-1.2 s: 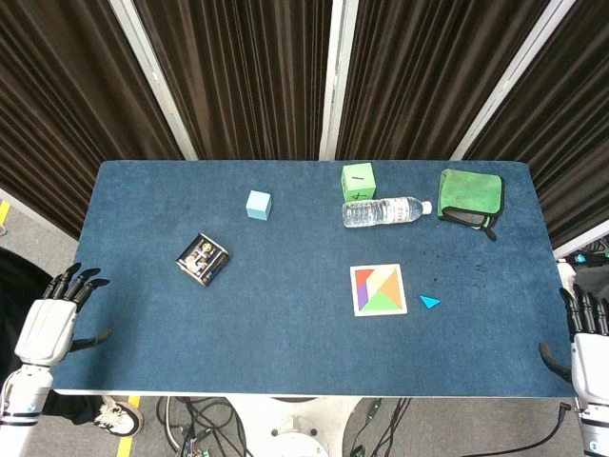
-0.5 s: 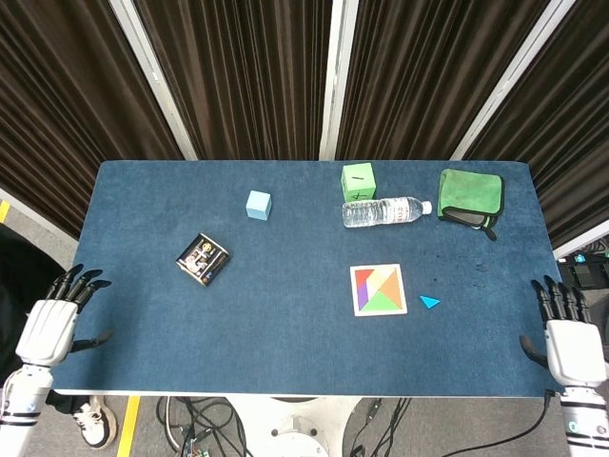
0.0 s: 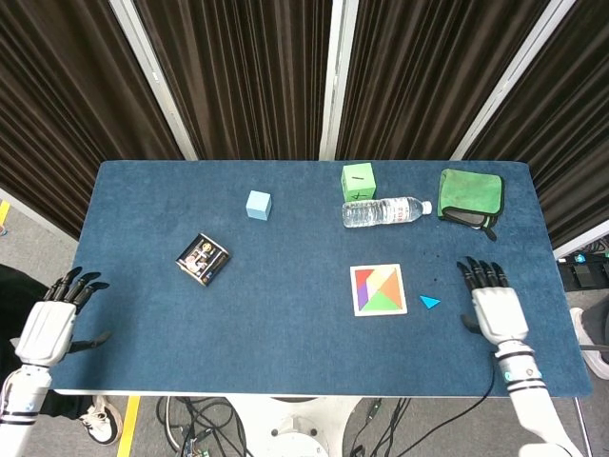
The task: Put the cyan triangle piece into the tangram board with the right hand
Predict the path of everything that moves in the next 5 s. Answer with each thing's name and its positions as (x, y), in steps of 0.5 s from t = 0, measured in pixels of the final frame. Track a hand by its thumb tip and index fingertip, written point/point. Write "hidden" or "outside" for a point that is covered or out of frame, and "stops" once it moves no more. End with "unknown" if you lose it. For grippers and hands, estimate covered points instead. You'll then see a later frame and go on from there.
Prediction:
cyan triangle piece: (429, 302) (429, 302) (429, 302) (429, 301) (430, 299) (423, 289) (403, 273) (388, 271) stops
left robot hand: (109, 334)/(108, 285) (106, 335)/(105, 284) (101, 335)/(100, 284) (102, 335)/(99, 286) (102, 337)/(100, 288) (101, 337)/(100, 287) (100, 336)/(98, 286) stops
right robot hand: (463, 316)/(458, 263) (438, 313)/(432, 280) (429, 313)/(425, 287) (429, 309)/(426, 290) (429, 306)/(427, 290) (423, 297)/(420, 280) (407, 280)/(399, 264) (392, 278)/(383, 263) (388, 279)/(380, 264) (389, 279)/(380, 263) (394, 277)/(383, 256)

